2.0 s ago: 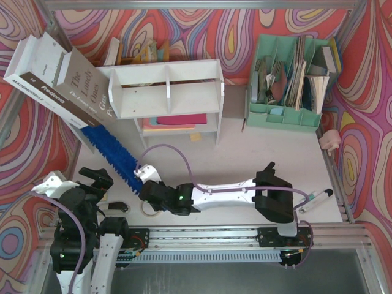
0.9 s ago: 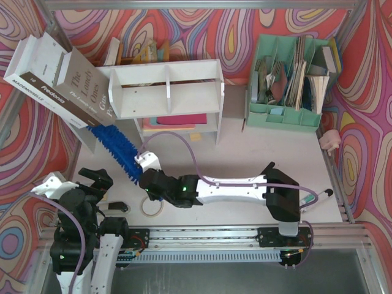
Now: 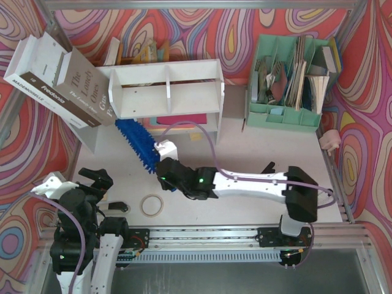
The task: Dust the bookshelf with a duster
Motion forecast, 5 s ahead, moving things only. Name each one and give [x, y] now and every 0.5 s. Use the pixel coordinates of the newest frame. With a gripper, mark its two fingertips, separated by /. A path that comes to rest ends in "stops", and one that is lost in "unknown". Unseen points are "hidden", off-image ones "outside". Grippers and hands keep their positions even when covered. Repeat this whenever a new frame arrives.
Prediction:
blue microfiber duster: [138, 140] [145, 146] [142, 151] [137, 154] [140, 158] [139, 159] [139, 157] [138, 159] [125, 159] [109, 161] [110, 163]
robot's right gripper: [159, 177]/[164, 174] [166, 182]/[171, 179] [164, 192]/[169, 190] [159, 194]/[164, 191] [160, 201]/[166, 198] [151, 205]/[157, 203] [143, 202]/[149, 202] [146, 206]/[152, 205] [142, 202]/[148, 200] [127, 210]/[133, 206] [132, 208]/[137, 205]

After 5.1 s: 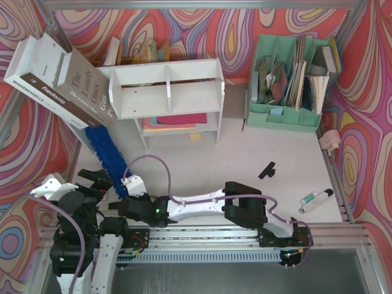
blue microfiber duster: [111, 164] [116, 162] [122, 158] [142, 159] [143, 158] [144, 160] [143, 166] [122, 174] [130, 180] [131, 172] [137, 178]
robot's left gripper: [85, 188]/[102, 171] [85, 188]/[102, 171] [85, 188]/[102, 171] [85, 188]/[102, 171] [85, 188]/[102, 171] [85, 188]/[102, 170] [87, 187]/[104, 170] [87, 187]/[104, 170] [87, 187]/[104, 169] [97, 185]/[114, 167] [110, 186]/[124, 168]
robot's right gripper: [134, 209]/[139, 206] [142, 211]/[147, 207] [137, 198]/[143, 195] [157, 198]/[163, 196] [157, 195]/[163, 192] [167, 203]/[172, 200] [179, 206]/[184, 202] [162, 213]/[166, 208] [173, 215]/[177, 210] [182, 207]/[186, 201] [191, 210]/[194, 204]

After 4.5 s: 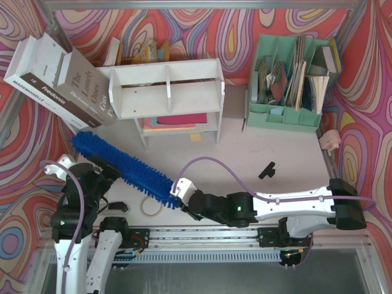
blue microfiber duster: [132, 173] [137, 179] [142, 185] [142, 183] [143, 182] [148, 178] [151, 172] [154, 165] [157, 166] stops
robot's left gripper: [98, 185]/[114, 167] [110, 187]/[124, 168] [123, 181]/[129, 172] [127, 173]/[127, 172] [124, 176]/[124, 175] [130, 175]/[130, 175] [134, 169]/[134, 169] [138, 162]/[138, 161] [138, 167]/[139, 160] [128, 165]/[134, 145] [106, 161]/[125, 148]
robot's right gripper: [184, 207]/[187, 201] [191, 210]/[194, 204] [193, 211]/[195, 205] [194, 207]/[197, 201] [196, 196]/[204, 184] [198, 179]/[212, 167] [197, 175]/[215, 167] [201, 175]/[219, 167] [206, 171]/[226, 165] [213, 163]/[236, 158] [227, 148]/[251, 147]

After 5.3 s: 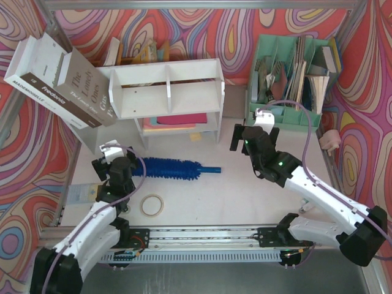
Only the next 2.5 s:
robot's left gripper: [104, 163]/[126, 155] [107, 159]/[127, 152] [113, 156]/[132, 151] [111, 151]/[131, 146] stops
robot's right gripper: [236, 138]/[259, 140] [248, 133]/[270, 136] [257, 134]/[278, 138] [262, 141]/[283, 144] [255, 143]/[275, 143] [254, 142]/[273, 141]

